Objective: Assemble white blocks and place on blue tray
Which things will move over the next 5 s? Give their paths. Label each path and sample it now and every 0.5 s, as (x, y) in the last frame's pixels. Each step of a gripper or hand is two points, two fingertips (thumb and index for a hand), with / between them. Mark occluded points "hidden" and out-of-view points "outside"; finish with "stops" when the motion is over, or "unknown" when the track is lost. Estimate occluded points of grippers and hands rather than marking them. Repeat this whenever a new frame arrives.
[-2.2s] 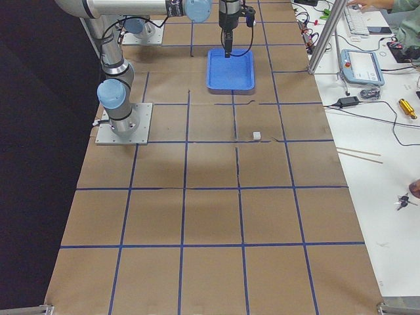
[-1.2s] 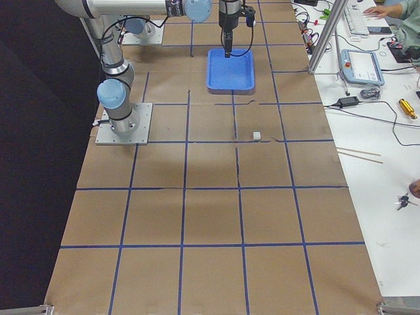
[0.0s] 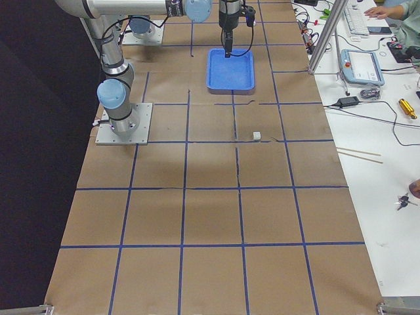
white block: hidden hidden hidden hidden hidden hidden hidden (244, 42) (241, 47) (235, 56) (229, 65)
robot's left gripper: outside outside outside/(238, 1) (258, 12)/(245, 15) (257, 19)/(245, 20) (254, 22)/(247, 23) (256, 24)/(251, 24) (254, 36)/(249, 36) (239, 51)/(233, 50) (231, 64)/(225, 64) (229, 68)/(223, 68)
robot's right gripper: (227, 45)/(228, 58) (228, 50)/(233, 63) (229, 64)/(241, 76) (232, 83)/(250, 92) (234, 103)/(256, 104) (240, 111)/(261, 110) (246, 122)/(266, 121) (250, 131)/(269, 131) (248, 135)/(266, 136) stops

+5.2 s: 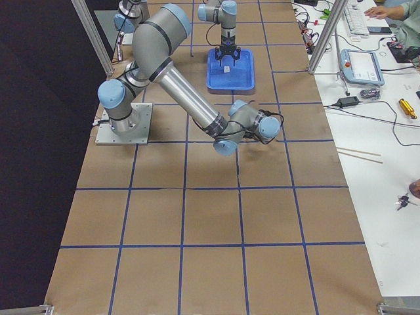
white block: hidden hidden hidden hidden hidden hidden hidden (247, 70) (242, 73) (234, 76) (232, 75)
hand on the left: (375, 18)/(364, 13) (375, 18)/(364, 13) (375, 18)/(365, 14) (377, 19)/(368, 16) (379, 22)/(371, 21) (382, 25)/(375, 25) (381, 25)/(373, 25) stops
robot's left gripper: (232, 66)/(222, 66) (234, 47)/(219, 46) (233, 20)/(219, 23) (229, 1)/(220, 8) outside/(225, 6) stops
robot's right gripper: (246, 136)/(263, 136) (246, 136)/(262, 136) (249, 137)/(260, 137) (252, 138)/(259, 137) (254, 137)/(261, 136) (258, 122)/(265, 121) (253, 98)/(260, 97) (247, 78)/(253, 77) (237, 74)/(244, 73) (230, 76)/(236, 76) (228, 73)/(234, 73)

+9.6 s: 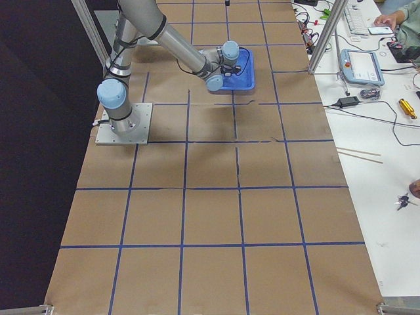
hand on the left: (381, 24)/(375, 24) (380, 24)/(373, 24) (378, 23)/(371, 23) (375, 21)/(368, 20) (372, 19)/(365, 18) stops
robot's right gripper: (224, 74)/(230, 74) (224, 73)/(230, 74) (224, 73)/(230, 74) (224, 74)/(230, 74) (224, 74)/(230, 74) (223, 73)/(230, 74) (221, 72)/(235, 73) (224, 69)/(239, 71) (228, 67)/(243, 70) (234, 64)/(250, 69) (240, 64)/(254, 72)

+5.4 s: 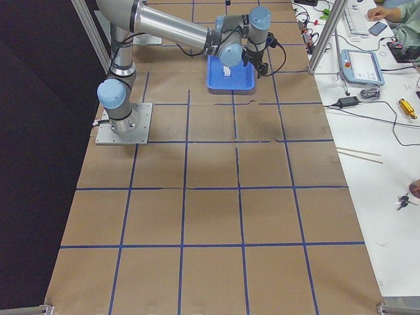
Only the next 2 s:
robot's right gripper: (245, 66)/(258, 77) (250, 67)/(257, 80) (247, 57)/(249, 70) (243, 47)/(244, 60) (237, 48)/(237, 62)

